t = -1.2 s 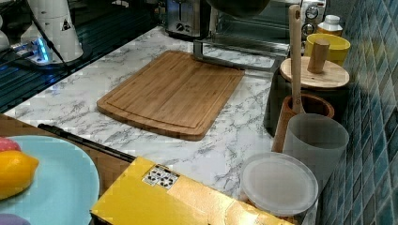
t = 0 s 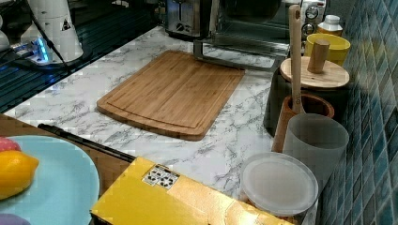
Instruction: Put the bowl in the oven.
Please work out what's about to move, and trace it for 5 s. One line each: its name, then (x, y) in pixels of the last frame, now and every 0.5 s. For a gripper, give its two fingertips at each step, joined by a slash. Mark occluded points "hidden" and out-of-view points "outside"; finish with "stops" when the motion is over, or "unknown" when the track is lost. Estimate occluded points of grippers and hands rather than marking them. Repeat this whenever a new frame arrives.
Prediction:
black bowl: (252, 4) (252, 8) (251, 12) (252, 16) (255, 18) (258, 20) (261, 22) stops
robot gripper: outside outside outside (233, 15)/(238, 15) (236, 17)/(240, 17) (239, 19)/(243, 20) (242, 21)/(246, 22) (238, 20)/(252, 21) (236, 19)/(257, 21) (235, 18)/(263, 21) (236, 17)/(266, 20)

